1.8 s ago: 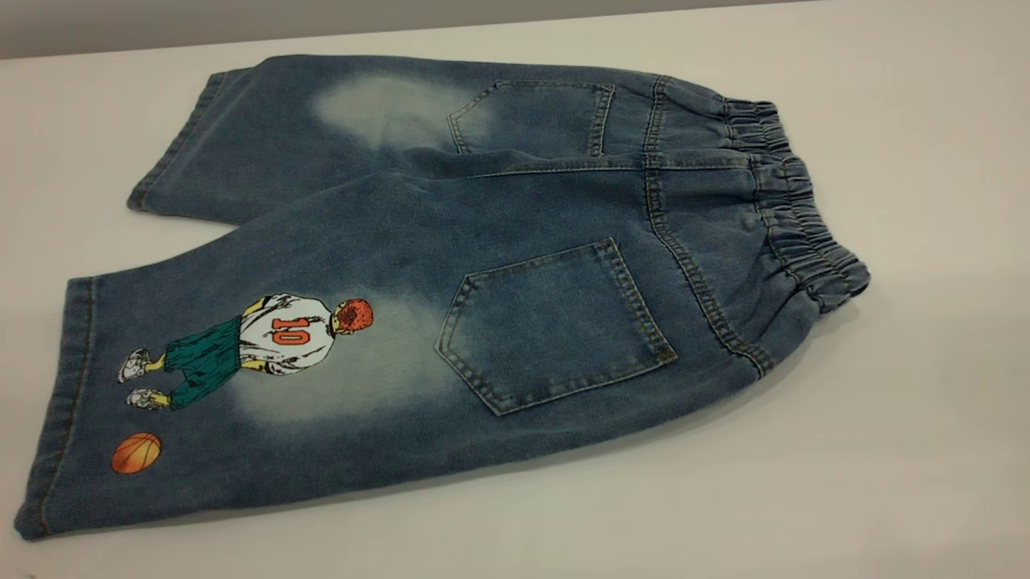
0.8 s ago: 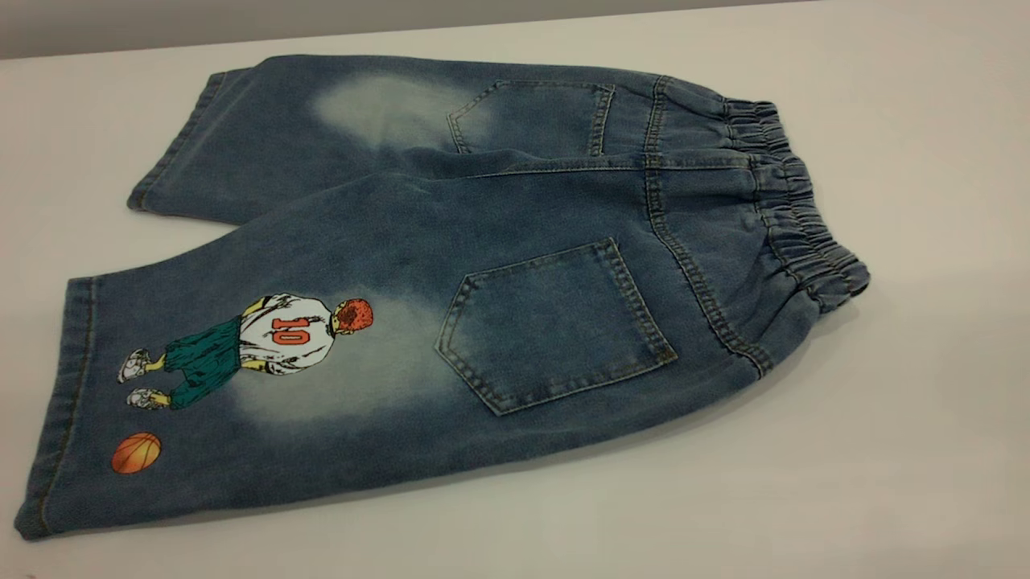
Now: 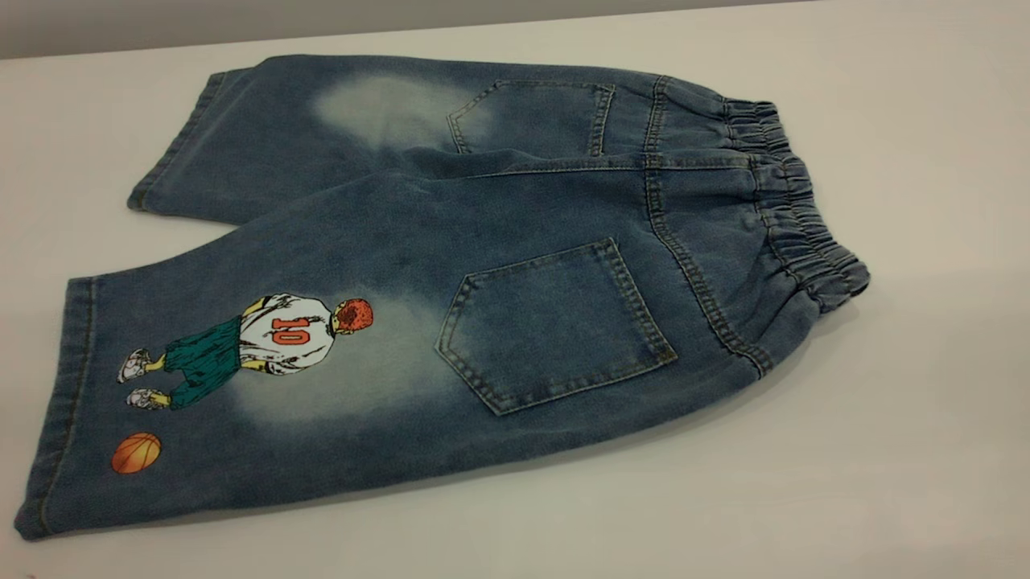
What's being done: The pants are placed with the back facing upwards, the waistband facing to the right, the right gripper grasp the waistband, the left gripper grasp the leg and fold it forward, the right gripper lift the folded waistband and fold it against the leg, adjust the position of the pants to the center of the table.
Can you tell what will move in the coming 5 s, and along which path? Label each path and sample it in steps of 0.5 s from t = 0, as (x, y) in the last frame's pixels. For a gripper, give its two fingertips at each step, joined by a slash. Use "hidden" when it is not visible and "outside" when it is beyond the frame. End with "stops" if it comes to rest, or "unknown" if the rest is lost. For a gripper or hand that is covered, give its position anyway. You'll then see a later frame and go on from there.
robot's right gripper: outside outside outside outside outside outside (866, 25)/(886, 102) (847, 170)/(878, 231) (863, 215)/(905, 270) (832, 261)/(866, 316) (814, 238)/(840, 295)

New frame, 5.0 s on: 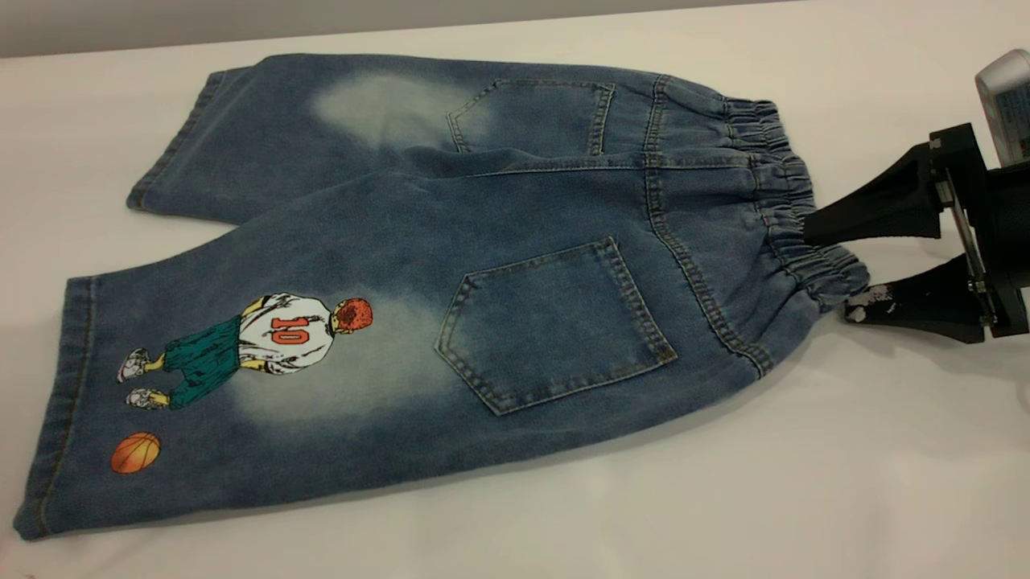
robot's left gripper: outside outside outside outside outside/(43, 178) outside/(45, 386) outside/(54, 436) outside/(68, 512) outside/(76, 476) outside/(80, 467) outside/(85, 502)
robot's right gripper: (815, 238)/(841, 295) (809, 237)/(831, 297) (816, 267)/(824, 286) (823, 291)/(825, 294) (823, 263)/(824, 266) stops

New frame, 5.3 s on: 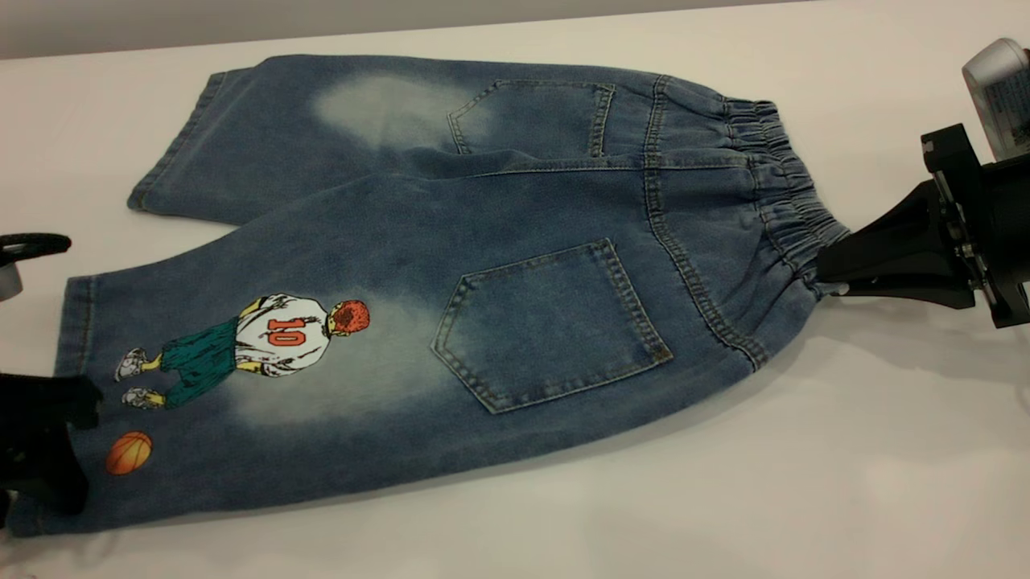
blue denim pants: (430, 278) (435, 269) (441, 261) (446, 208) (428, 146) (435, 124) (441, 106) (444, 98) (441, 99) (438, 103) (440, 108)
robot's left gripper: (10, 516)/(75, 501) (100, 461)/(111, 460) (111, 365)/(123, 363) (103, 221)/(114, 219) (119, 70)/(130, 67) (183, 52)/(193, 49) outside outside outside outside outside
robot's right gripper: (824, 270)/(825, 272) (820, 264)/(821, 267) (824, 228)/(826, 230) (832, 141)/(833, 144) (827, 49)/(828, 53) outside outside outside outside outside/(808, 23) outside/(801, 16)

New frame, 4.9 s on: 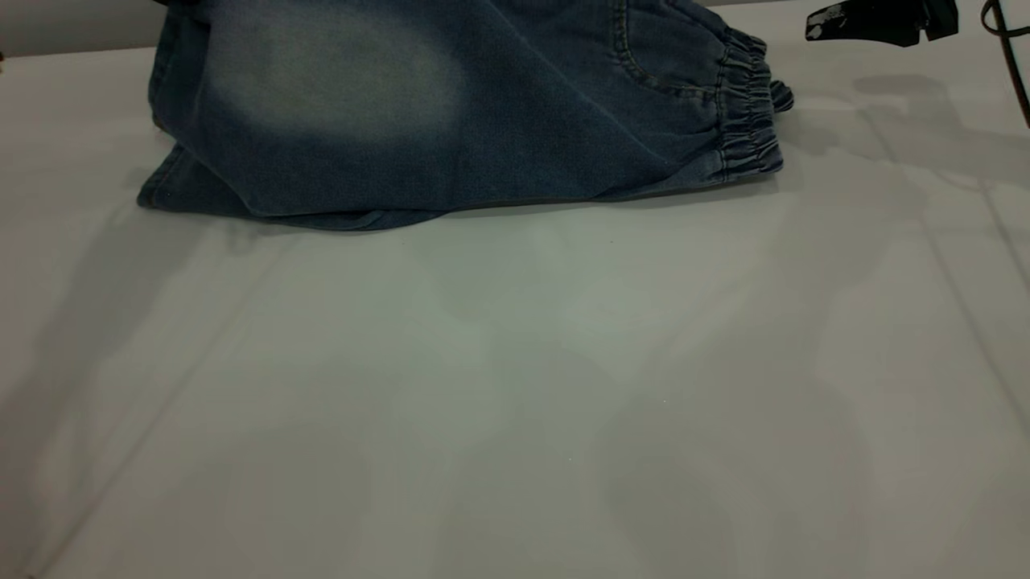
blue denim pants: (438, 106) (455, 120) (457, 122) (457, 122) (457, 122) (457, 122) (458, 121) (458, 121) (447, 115) (429, 106) (420, 105)
robot's left gripper: outside outside outside outside outside outside outside (412, 27)/(462, 36) (455, 118)/(500, 137) (457, 117)/(501, 135) (431, 79)/(475, 100)
robot's right gripper: outside/(802, 17) outside/(799, 16) (812, 5)/(838, 61) (794, 81)/(816, 136) (770, 114)/(786, 169) (713, 117)/(730, 165) (730, 141)/(732, 145) (740, 113)/(742, 117) (740, 98)/(742, 102) outside outside

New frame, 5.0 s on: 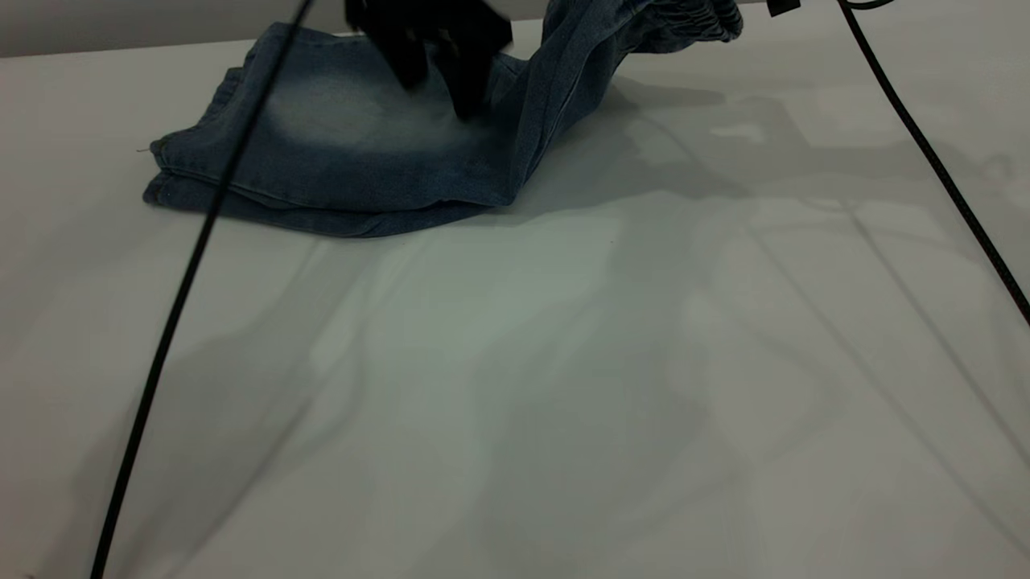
blue denim pants: (420, 105) (419, 104) (400, 100) (380, 95) (361, 96) (362, 104) (358, 121) (343, 131) (330, 138) stops
robot's left gripper: (431, 79)/(475, 100) (332, 17)/(381, 32) (296, 81)/(344, 91) (312, 88)/(360, 95) (314, 88)/(362, 95) outside outside outside outside outside outside
robot's right gripper: outside outside outside outside outside outside outside outside outside/(305, 22) outside/(440, 5) outside

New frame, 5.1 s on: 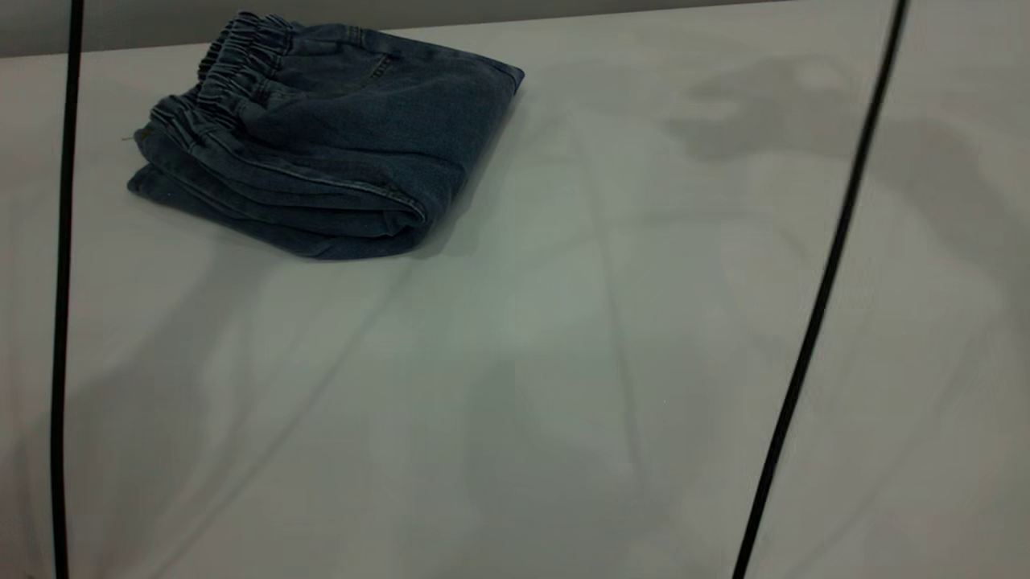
blue denim pants: (327, 138) (327, 139) (336, 145) (401, 167) (467, 188) (467, 188) (467, 188) (463, 191) (477, 205) (505, 215) (507, 216)
robot's left gripper: outside (359, 60)/(394, 80) (377, 118)/(406, 139) (475, 145)/(518, 160) (560, 107)/(612, 127) (531, 55)/(544, 99) (494, 124)/(496, 163) (481, 158)/(511, 188) (487, 170)/(545, 180) (525, 156)/(584, 159) outside

